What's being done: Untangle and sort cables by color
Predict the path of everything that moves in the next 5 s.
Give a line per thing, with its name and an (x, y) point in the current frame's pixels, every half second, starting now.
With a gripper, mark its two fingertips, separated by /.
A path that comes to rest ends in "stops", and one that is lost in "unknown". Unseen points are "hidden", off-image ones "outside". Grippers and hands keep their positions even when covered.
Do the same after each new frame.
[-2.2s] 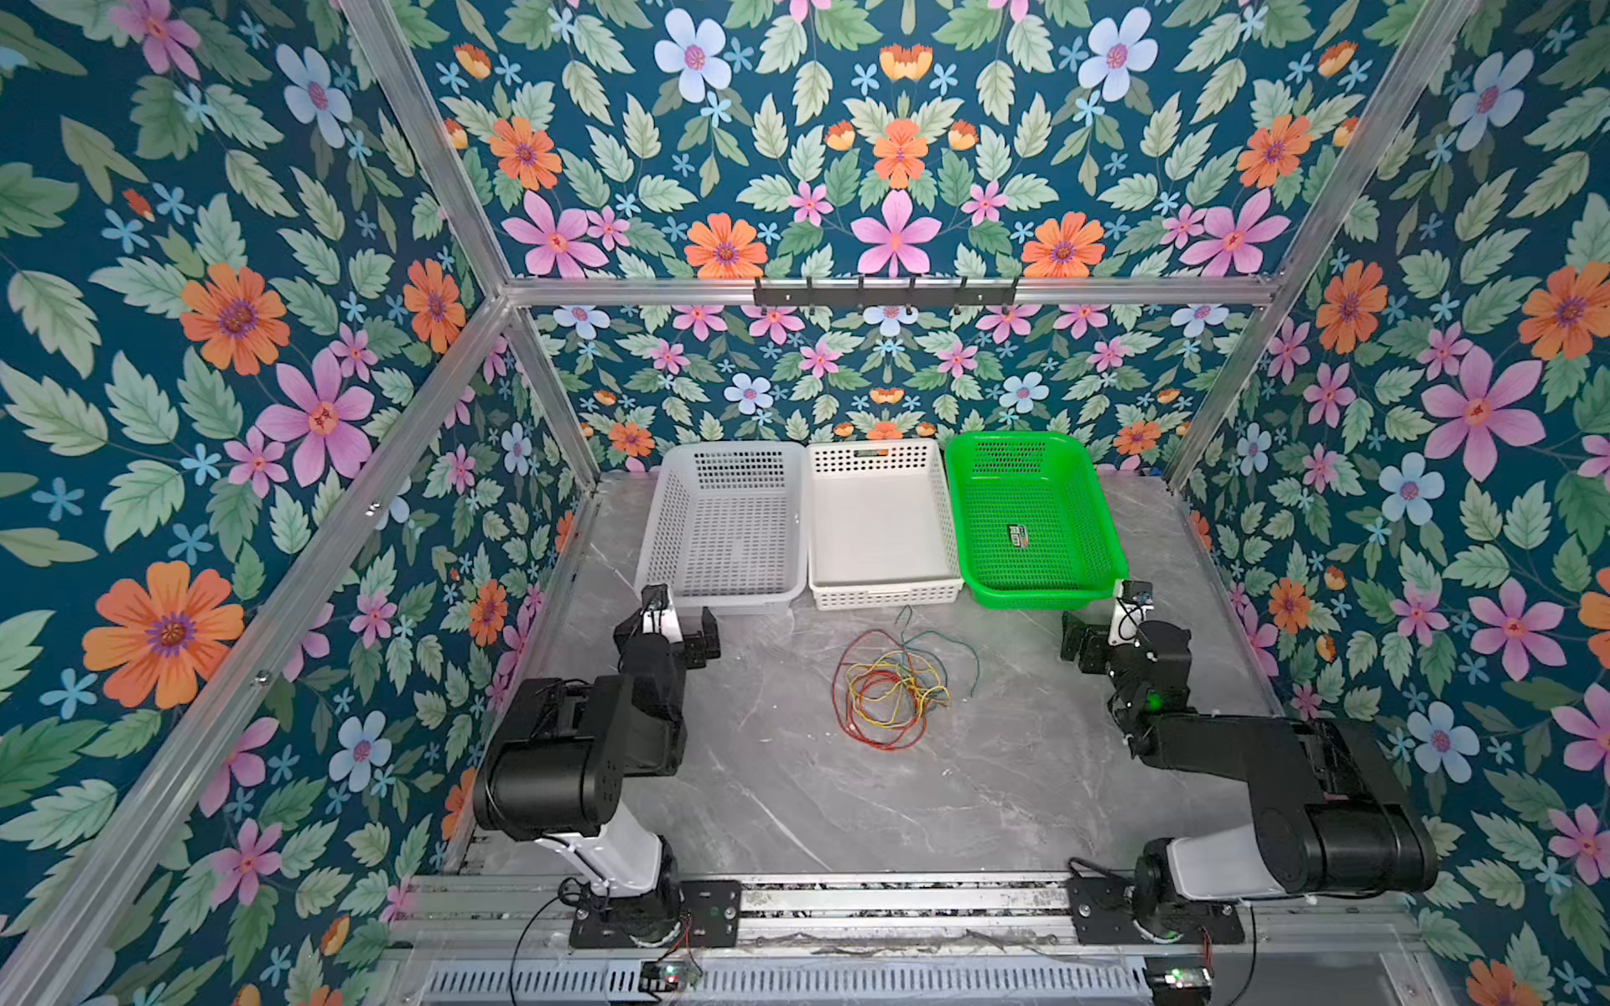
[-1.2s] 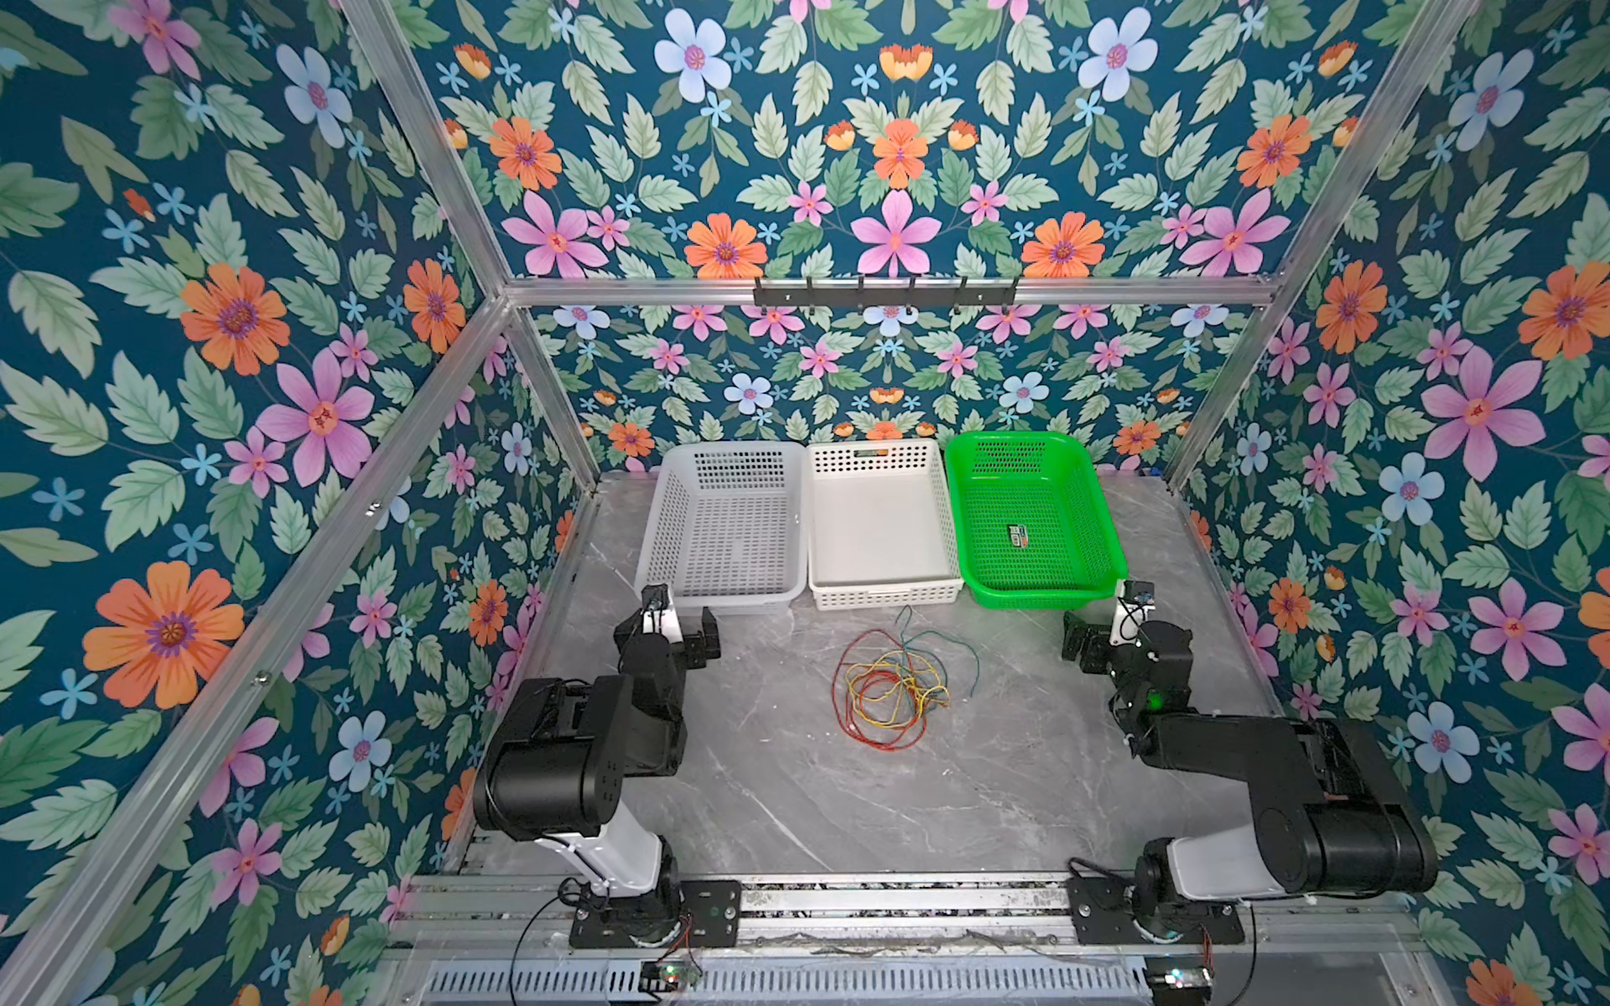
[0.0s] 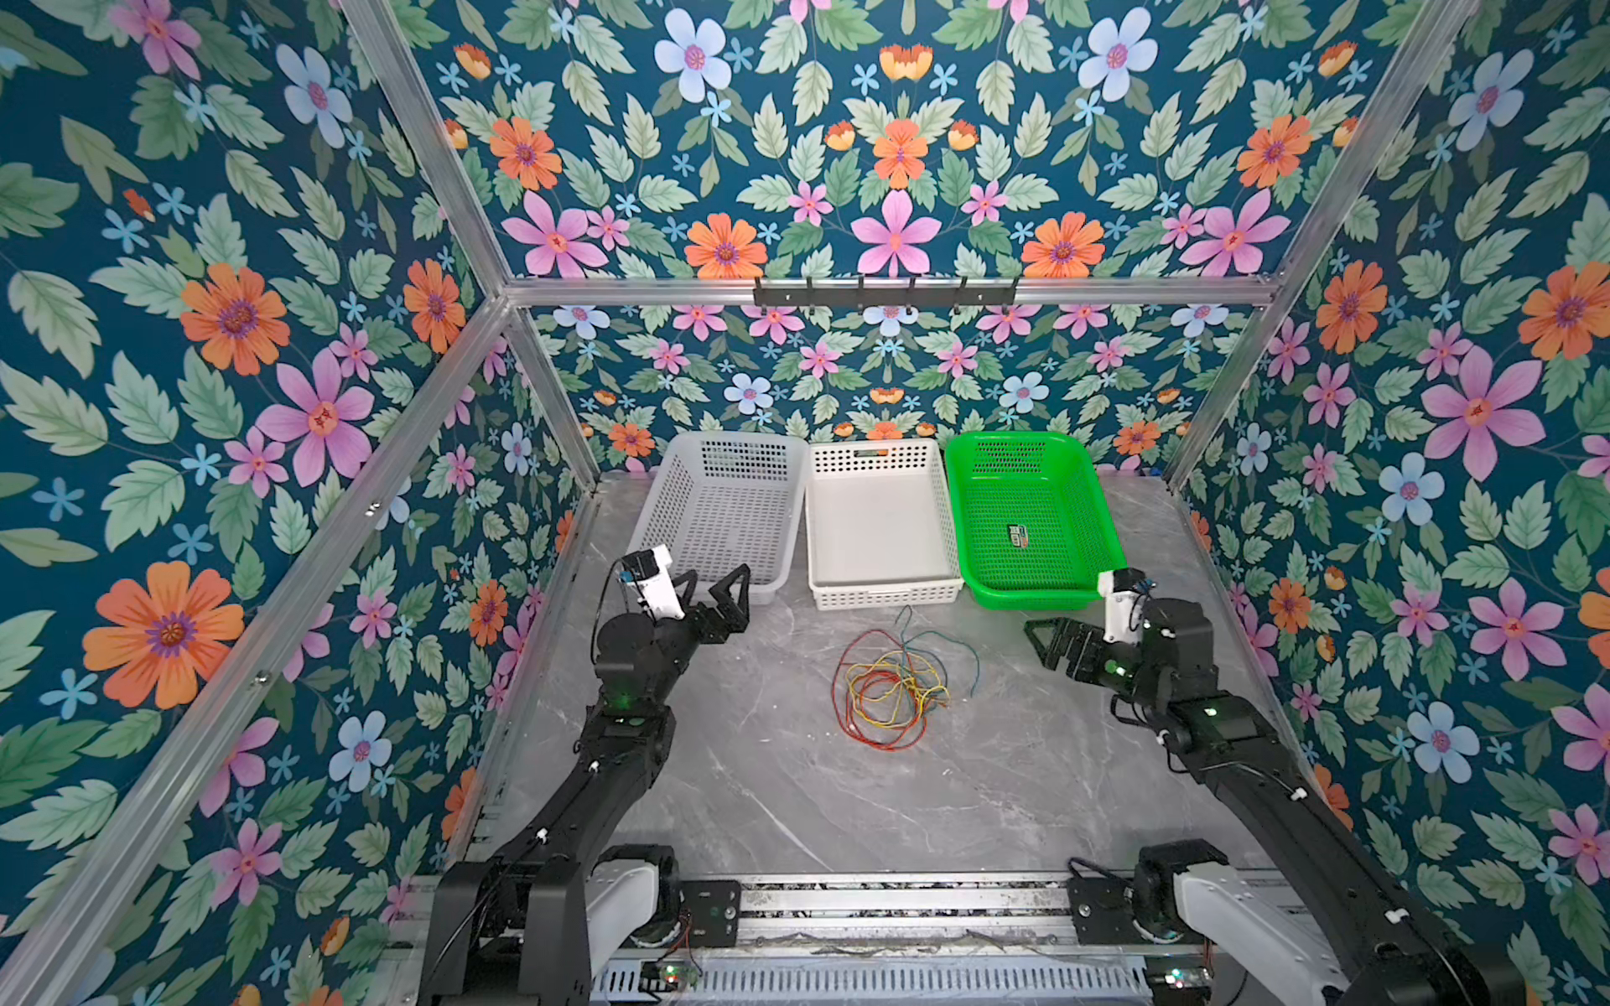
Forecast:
robot's left gripper: (693, 573)/(744, 567) (781, 574)/(829, 589) (809, 600)/(862, 621) (865, 595)/(917, 626) (888, 595)/(939, 629) (906, 588)/(953, 623) (930, 604)/(970, 640) (947, 608)/(974, 632) (951, 611)/(987, 649) (979, 628)/(1005, 657) (980, 628)/(1011, 664)
robot's right gripper: (1033, 623)/(1078, 635) (979, 654)/(1018, 663) (964, 662)/(988, 666) (965, 664)/(979, 666) (967, 670)/(969, 670) (989, 659)/(990, 659) (1007, 651)/(1008, 651) (1017, 642)/(1018, 642) stops

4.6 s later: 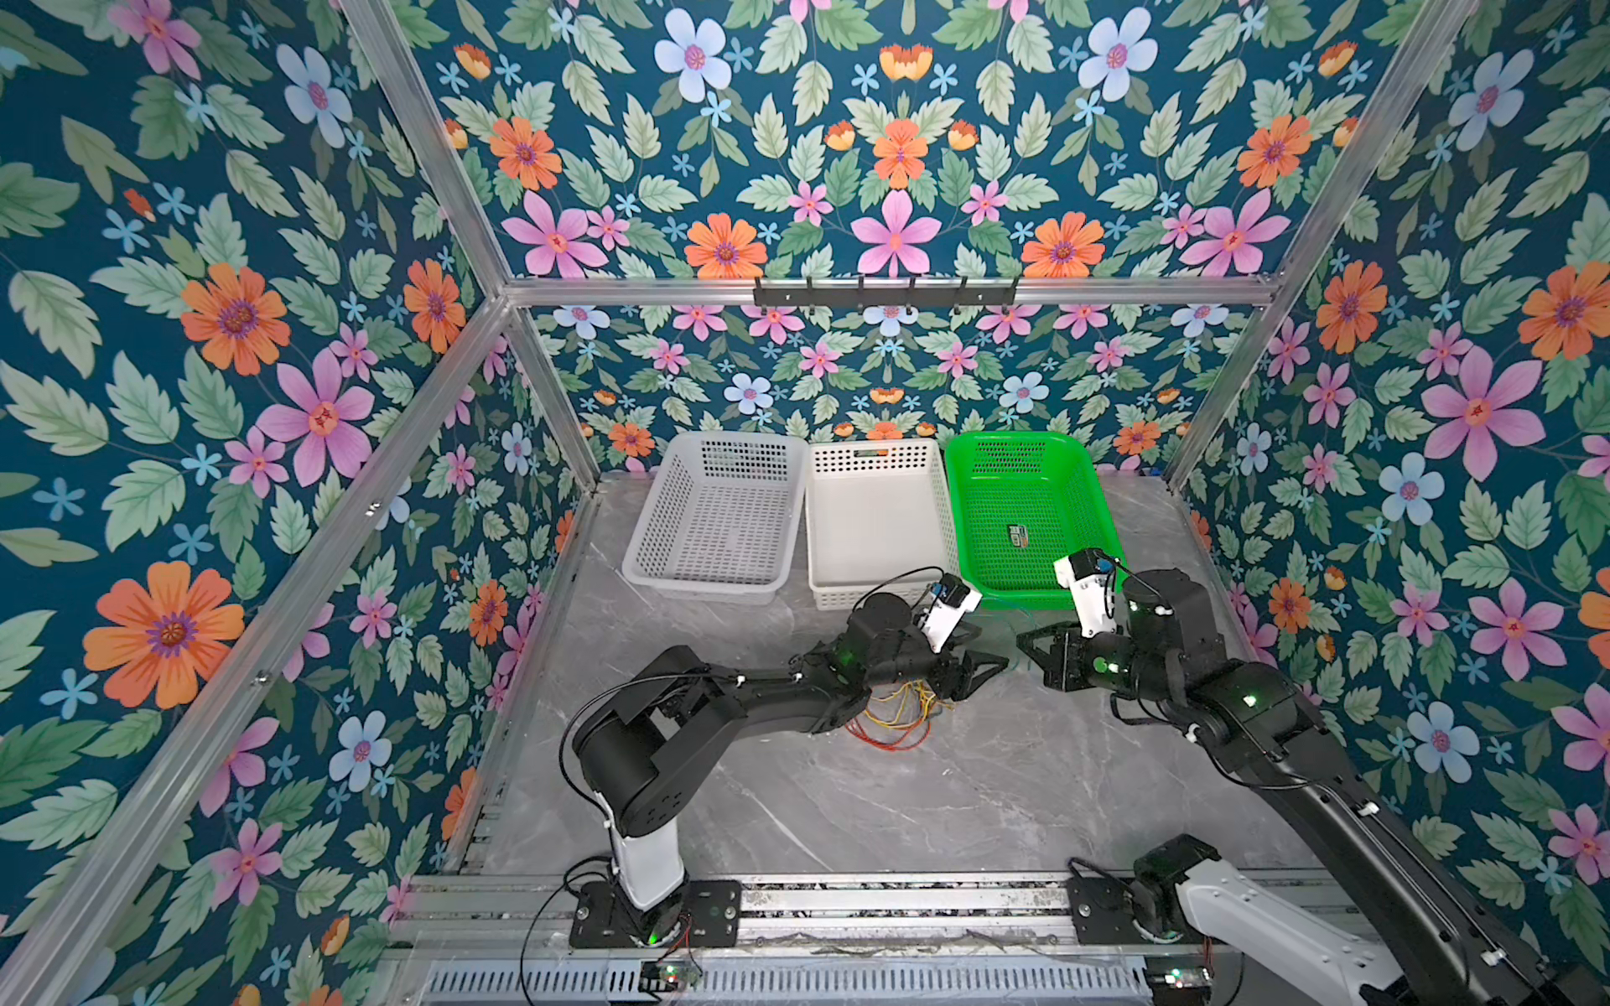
light green cable: (961, 664) (961, 664) (961, 664) (961, 664) (961, 664) (959, 660) (977, 655) (989, 668) (989, 678) (986, 686) (992, 718)
robot's left gripper: (981, 632)/(1006, 662) (983, 626)/(1013, 662) (990, 637)/(1013, 667) (989, 634)/(1017, 671) (952, 609)/(989, 645) (963, 582)/(993, 613) (986, 608)/(987, 610) (987, 635)/(988, 636) (975, 658)/(976, 659) (977, 667)/(978, 669) (956, 725)/(957, 726)
robot's right gripper: (1018, 640)/(1019, 640) (1018, 640)/(1019, 640) (1018, 641)/(1019, 641) (1020, 640)/(1021, 640) (1024, 644)/(1025, 644) (1013, 656)/(1013, 656) (1032, 616)/(1033, 615) (1072, 593)/(1073, 592) (1076, 612)/(1077, 611) (1115, 631)/(1116, 630) (1143, 624)/(1196, 602)

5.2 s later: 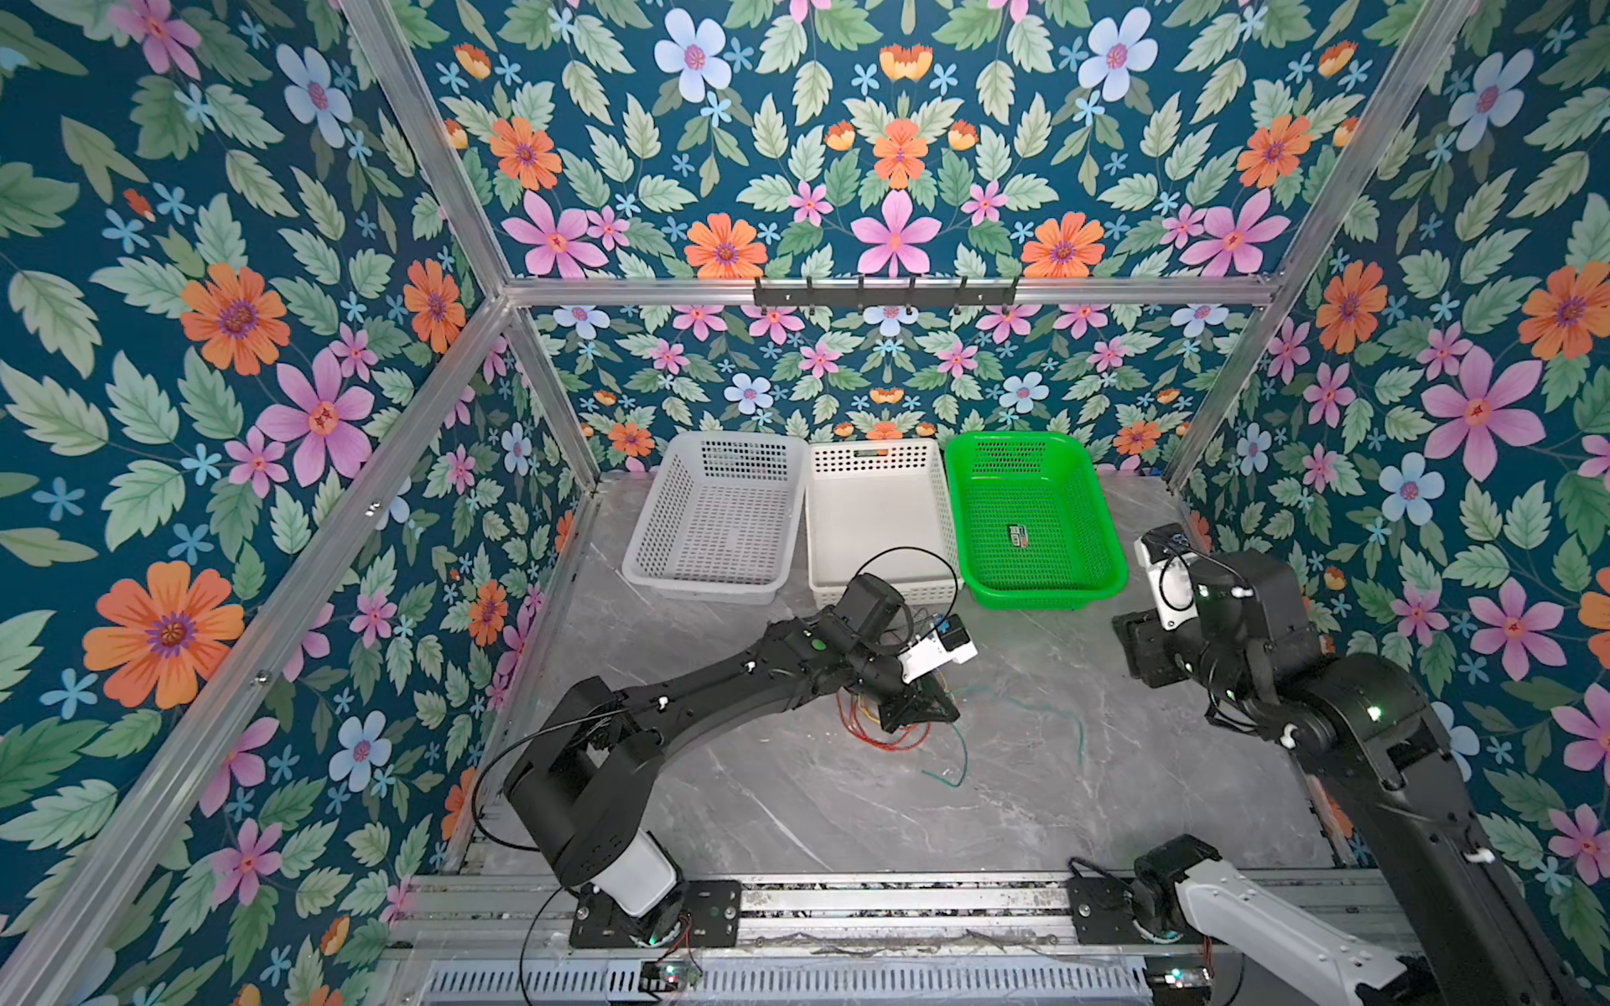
light green cable: (996, 737) (986, 672) (986, 596) (986, 593) (987, 602) (988, 616) (992, 625) (998, 627) (1002, 623) (1013, 627) (1019, 631)
robot's left gripper: (957, 719)/(957, 720) (966, 622)/(967, 623) (995, 466)/(996, 467) (967, 486)/(969, 486) (966, 535)/(967, 535) (973, 582)/(974, 583) (982, 600)/(983, 601) (989, 614)/(990, 615) (994, 624)/(995, 625) (989, 639)/(998, 658) (999, 612)/(1014, 647)
robot's right gripper: (1121, 622)/(1174, 606) (1003, 682)/(1027, 673) (1045, 665)/(1074, 659) (1066, 693)/(1099, 688) (1050, 627)/(1094, 625) (1001, 567)/(1029, 575) (995, 551)/(1017, 564) (1004, 533)/(1010, 537) (1017, 531)/(1018, 531) (1041, 524)/(1041, 524) (1040, 536)/(1041, 536)

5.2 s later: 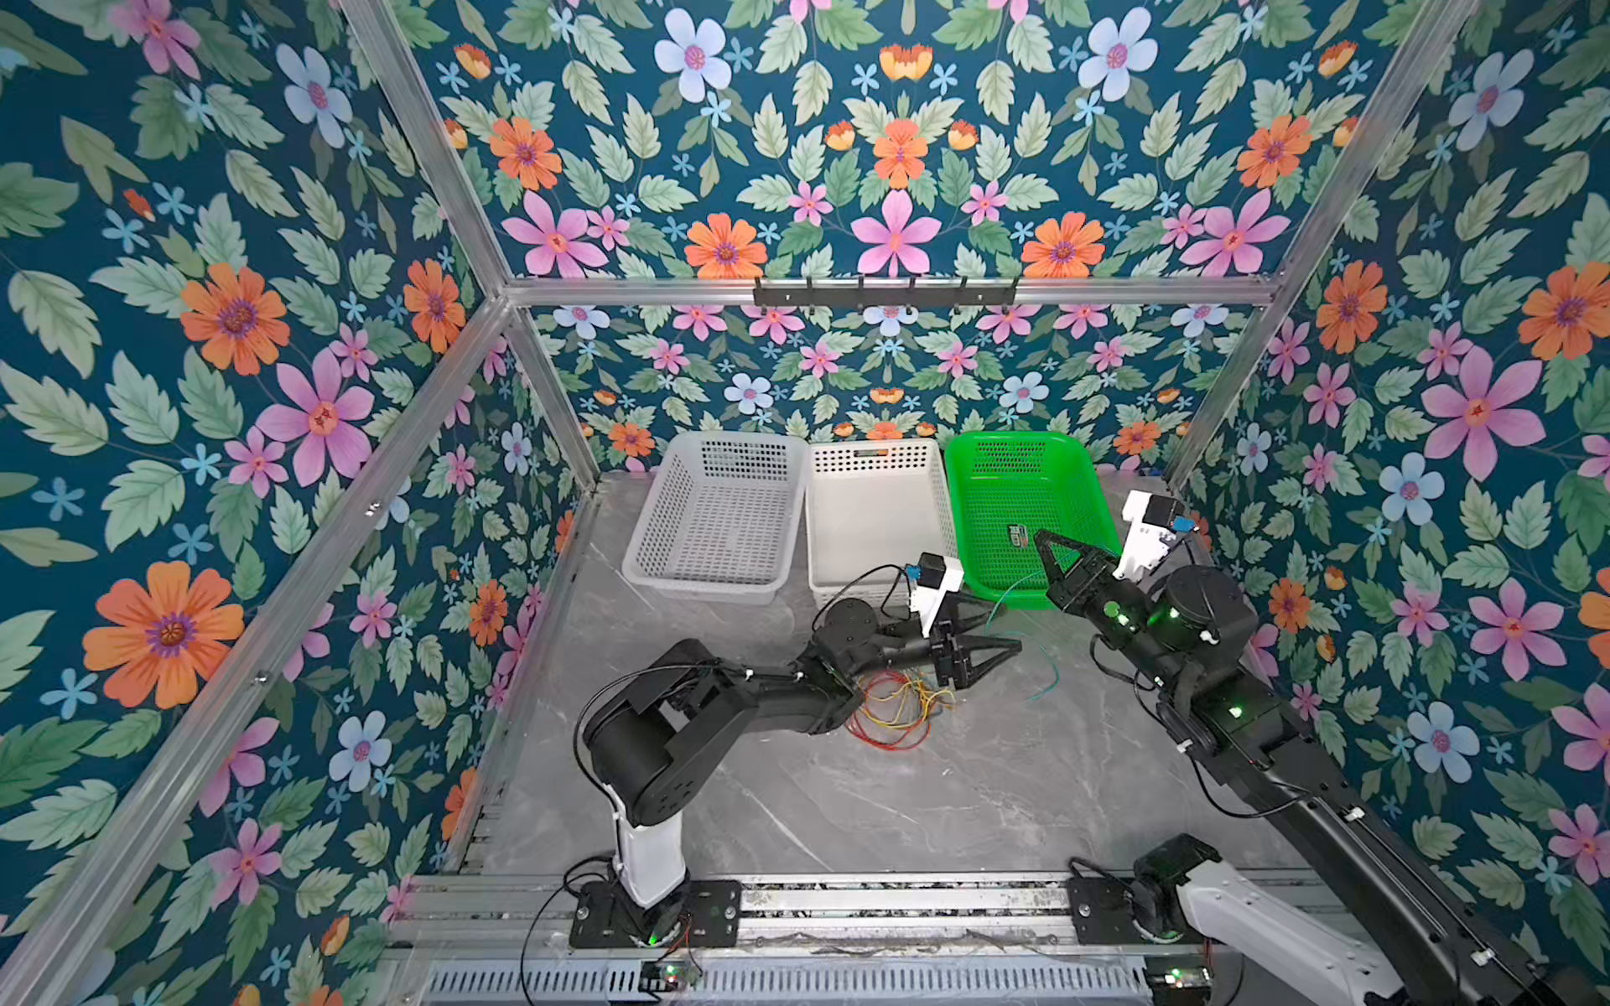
light green cable: (1019, 631) (1012, 627) (1007, 630) (1013, 617) (1033, 558) (1033, 517) (1020, 530) (1013, 543) stops
robot's left gripper: (1005, 608)/(1019, 643) (1017, 606)/(1028, 636) (1021, 624)/(1022, 626) (990, 629)/(991, 630) (952, 633)/(976, 663) (928, 647)/(952, 681) (886, 642)/(913, 672) (883, 640)/(910, 668) (898, 626)/(925, 651) (917, 626)/(934, 638) (936, 628)/(938, 630)
robot's right gripper: (1039, 534)/(1040, 534) (1034, 530)/(1035, 531) (1042, 521)/(1043, 521) (1054, 530)/(1055, 530) (1060, 465)/(1061, 465) (1037, 419)/(1038, 419) (1015, 459)/(1016, 459) (1000, 480)/(1031, 482) (1018, 511)/(1051, 516) (1020, 613)/(1051, 615) (1021, 657)/(1049, 659)

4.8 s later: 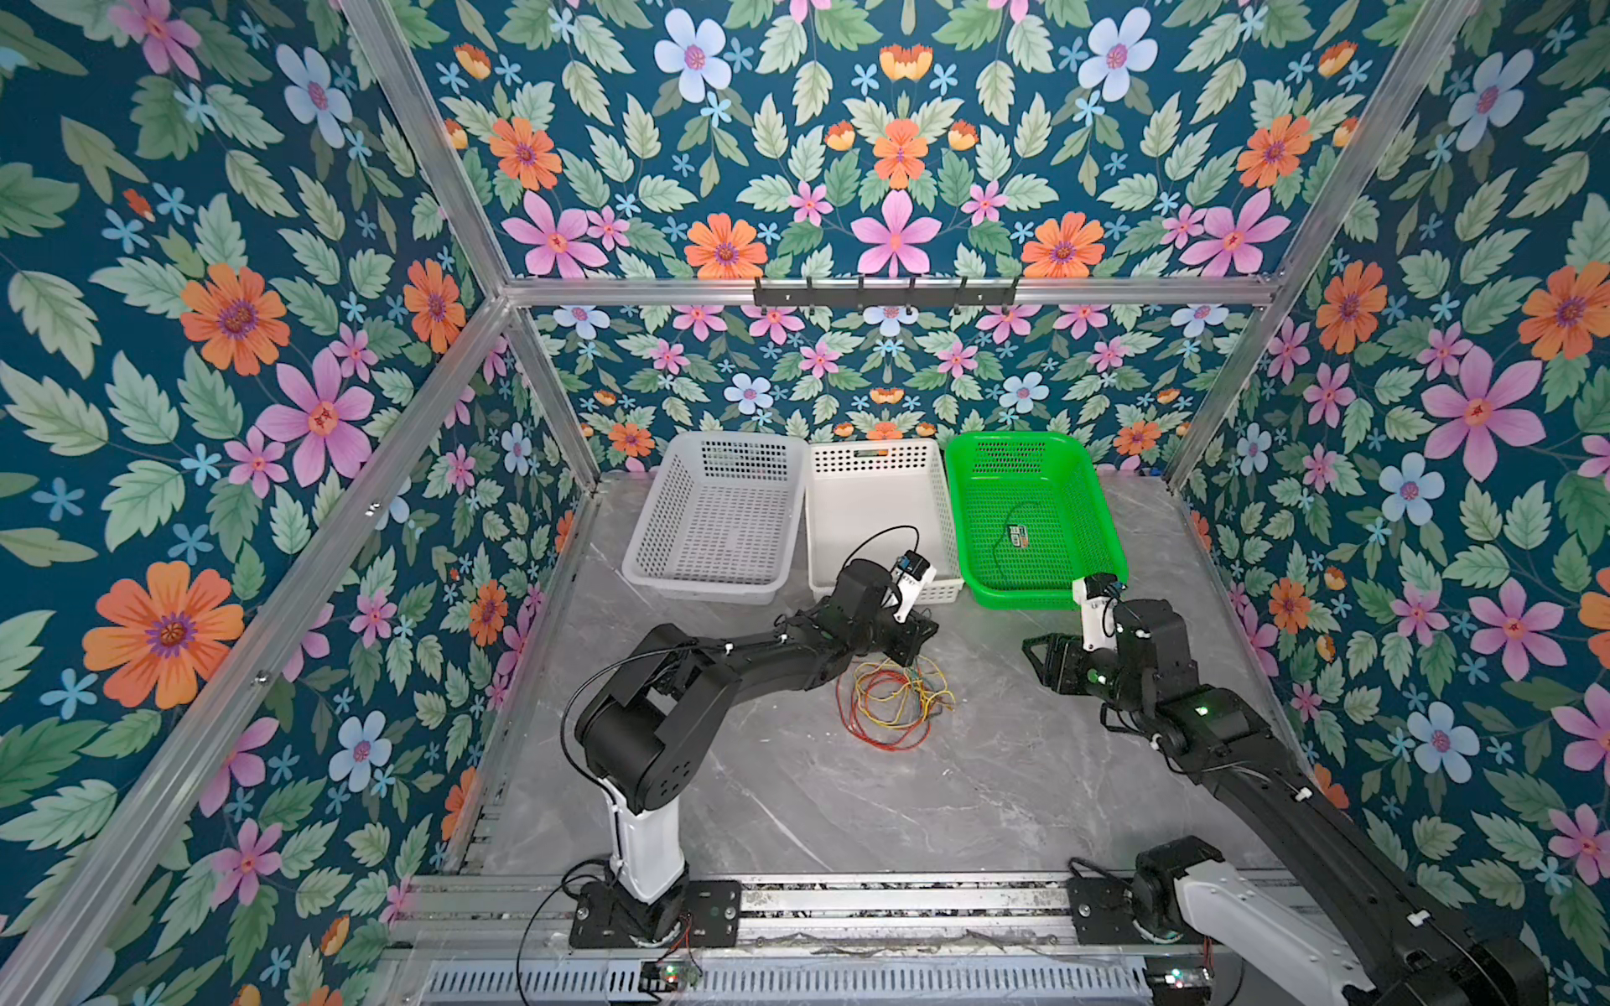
dark green cable: (916, 651) (916, 651) (916, 626) (916, 601) (916, 576) (916, 551) (923, 519) (936, 483) (971, 536) (963, 558) (965, 569)
red cable: (883, 694) (881, 692) (881, 678) (881, 665) (879, 655) (873, 663) stops
yellow cable: (901, 699) (896, 694) (897, 678) (897, 662) (897, 651) (892, 662) stops
robot's left gripper: (931, 625)/(938, 630) (943, 622)/(944, 623) (952, 610)/(953, 611) (955, 596)/(957, 597) (938, 565)/(939, 566) (910, 500)/(910, 501) (876, 438)/(877, 439) (918, 404)/(919, 404) (969, 472)/(970, 472) (961, 505)/(962, 506) (963, 513)/(964, 513)
robot's right gripper: (1024, 644)/(1053, 646) (974, 681)/(998, 672) (937, 648)/(957, 635) (912, 646)/(929, 636) (907, 652)/(921, 646) (925, 680)/(939, 676) (936, 674)/(951, 669) (1014, 643)/(1040, 637) (987, 594)/(1026, 574) (944, 588)/(985, 562) (945, 568)/(954, 562)

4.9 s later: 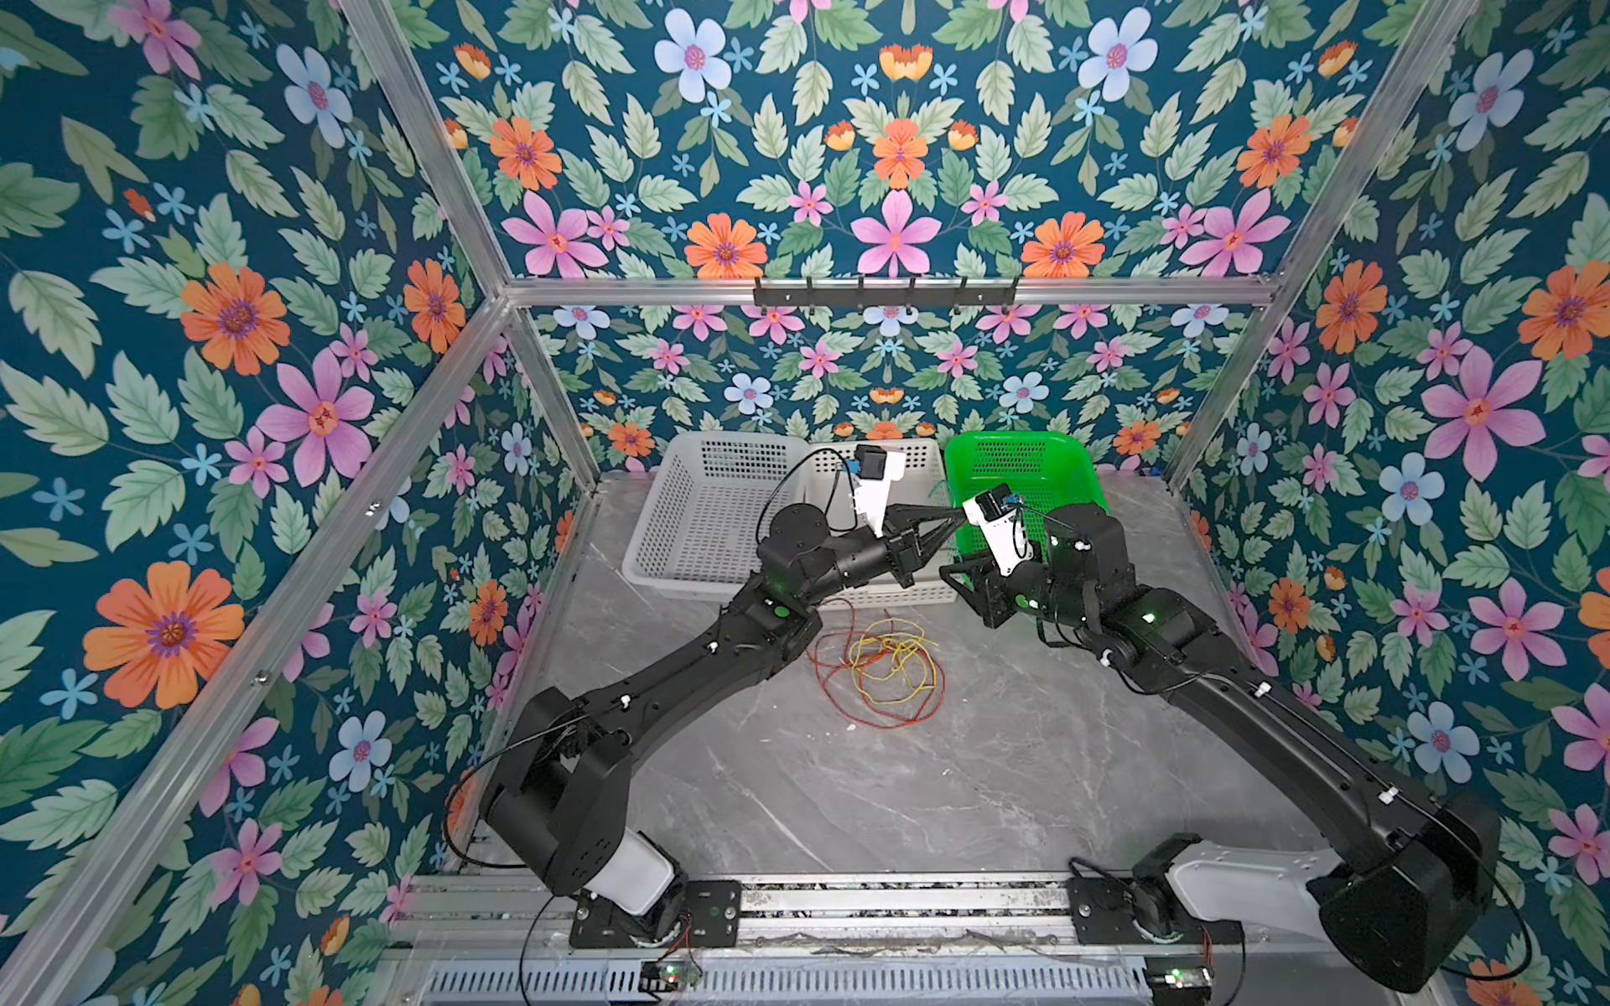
dark green cable: (963, 566) (979, 591) (1038, 553) stops
robot's left gripper: (964, 513)/(965, 514) (936, 505)/(971, 530) (876, 549)/(928, 578) (830, 582)/(886, 606) (822, 589)/(878, 612) (815, 590)/(871, 611) (801, 608)/(854, 622) (809, 636)/(845, 646) (825, 629)/(850, 637) (849, 621)/(852, 622) (834, 617)/(860, 627)
robot's right gripper: (944, 570)/(958, 561) (965, 560)/(966, 560) (1043, 486)/(1043, 486) (1015, 487)/(1016, 487) (999, 508)/(1042, 510) (1017, 513)/(1075, 519) (1001, 573)/(1053, 574) (991, 631)/(1038, 630) (963, 667)/(998, 662) (933, 657)/(957, 653) (923, 649)/(944, 647)

